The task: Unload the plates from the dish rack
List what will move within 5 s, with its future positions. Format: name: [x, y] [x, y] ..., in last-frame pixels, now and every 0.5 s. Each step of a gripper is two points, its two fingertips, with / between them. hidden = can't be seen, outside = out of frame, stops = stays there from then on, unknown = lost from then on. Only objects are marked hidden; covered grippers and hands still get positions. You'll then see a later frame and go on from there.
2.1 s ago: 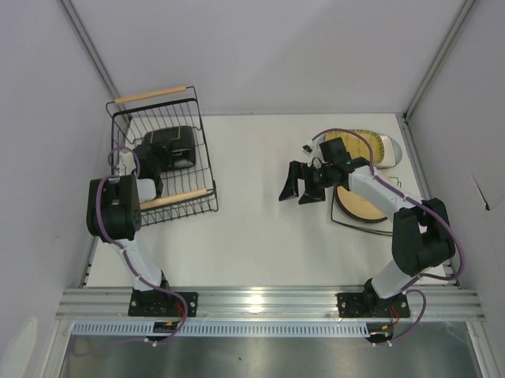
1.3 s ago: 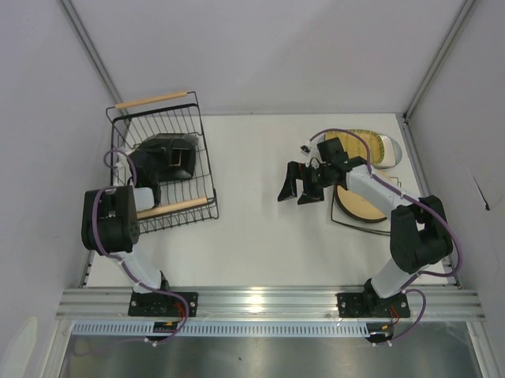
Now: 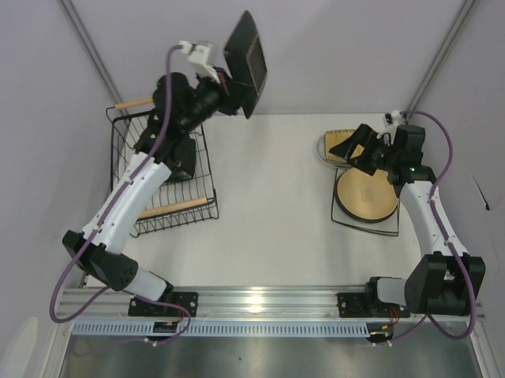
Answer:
black square floral plate: [245, 65] [280, 149] [275, 168] [277, 176] [278, 182] [278, 186] stops
robot's left gripper: [249, 85]/[249, 85] [274, 184]/[275, 184] [273, 186]/[273, 186] [274, 195]/[274, 196] [273, 195]/[274, 200] [270, 201]/[279, 218] [233, 130]/[263, 134] [152, 165]/[155, 141] [165, 173]/[163, 148] [165, 175]/[166, 150] [164, 190]/[167, 167]
robot's right gripper: [330, 150]/[347, 161] [358, 148]/[371, 165] [359, 149]/[371, 167] [358, 152]/[369, 170] [357, 154]/[369, 172] [357, 154]/[369, 172] [356, 159]/[367, 177] [342, 162]/[355, 178] [337, 165]/[350, 181] stops

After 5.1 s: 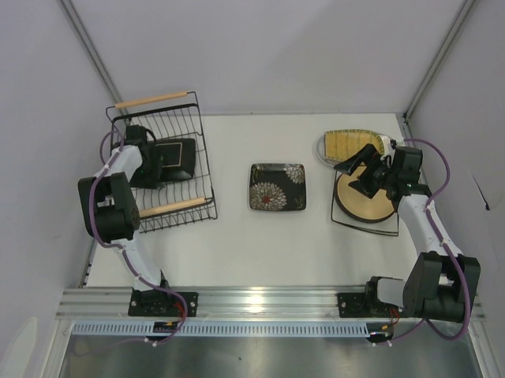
black wire dish rack with wooden handles: [161, 163] [160, 160] [161, 158] [162, 158] [162, 158] [162, 157] [162, 156] [162, 154] stops
black square floral plate: [169, 161] [169, 154] [173, 148] [175, 146] [175, 146] [175, 146] [174, 144] [172, 139] [170, 134] stops
robot's left gripper: [163, 188]/[165, 165] [161, 175]/[164, 153] [176, 165]/[177, 145] [180, 163]/[180, 142] [180, 176]/[180, 155] [178, 173]/[177, 153] [174, 166]/[172, 146] [169, 149]/[167, 129] [166, 140]/[164, 121] [167, 138]/[164, 120] [168, 120]/[167, 119]

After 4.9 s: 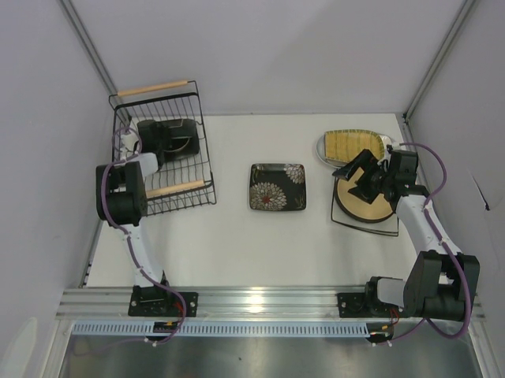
black square floral plate: [170, 132] [172, 134] [162, 120] [229, 91] [264, 117] [282, 160] [279, 180] [278, 185] stops
teal square plate with black underside: [174, 142] [174, 150] [175, 154] stops
robot's left gripper: [169, 133]/[168, 126] [172, 128]/[171, 125] [163, 119]/[163, 116] [222, 97]/[226, 97] [292, 136]/[295, 139] [284, 171]/[286, 174] [280, 189]/[281, 192] [276, 185]/[281, 199] [272, 185]/[284, 206] [271, 203]/[288, 223] [204, 100]/[230, 95]
robot's right gripper: [334, 173]/[349, 189] [333, 174]/[348, 190] [332, 174]/[347, 189] [331, 173]/[346, 188] [345, 171]/[358, 189] [356, 173]/[366, 193] stops

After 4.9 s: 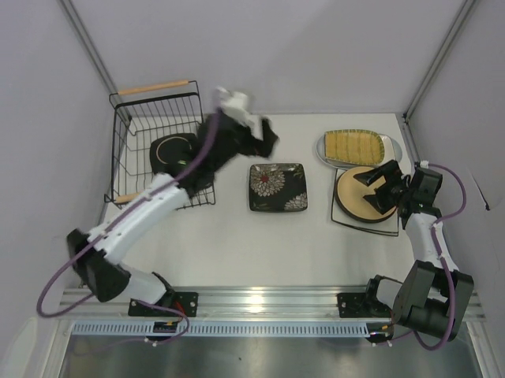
black wire dish rack with wooden handles: [160, 150] [160, 150] [160, 150] [160, 150] [160, 149] [160, 147] [160, 146] [160, 146] [160, 146] [160, 157] [159, 167]
teal square plate with black underside: [175, 154] [175, 154] [175, 154] [175, 154] [174, 151] [174, 147] [173, 145] [173, 137] [174, 131] [174, 136] [179, 133]
robot's left gripper: [251, 133]/[279, 140] [179, 137]/[184, 114] [180, 163]/[178, 138] [175, 173]/[174, 150] [177, 172]/[175, 149] [177, 166]/[174, 143] [177, 161]/[173, 138] [176, 150]/[171, 126] [177, 140]/[174, 129] [176, 132]/[176, 132] [173, 136]/[173, 136]

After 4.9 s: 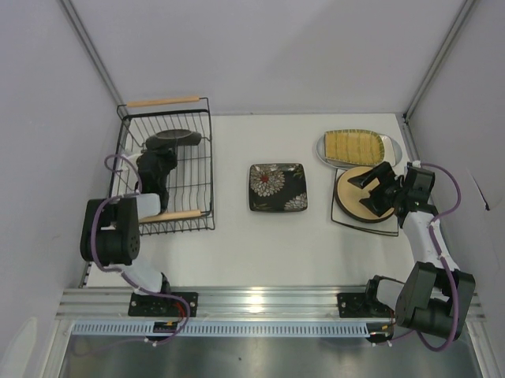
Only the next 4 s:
teal square plate with black underside: [174, 139] [221, 86] [272, 142] [281, 170] [276, 177] [276, 181] [278, 186] stops
robot's left gripper: [175, 139]/[175, 139] [203, 103]/[203, 103] [291, 150]/[291, 150] [274, 193]/[274, 193] [274, 196]/[274, 196] [273, 196]/[276, 201] [272, 189]/[284, 207] [276, 176]/[300, 194] [233, 149]/[263, 164]
robot's right gripper: [350, 180]/[361, 199] [350, 178]/[361, 197] [359, 175]/[369, 195] [363, 173]/[372, 194] [364, 173]/[373, 194] [364, 173]/[373, 194] [364, 173]/[373, 194] [362, 172]/[371, 192] [320, 159]/[333, 168]

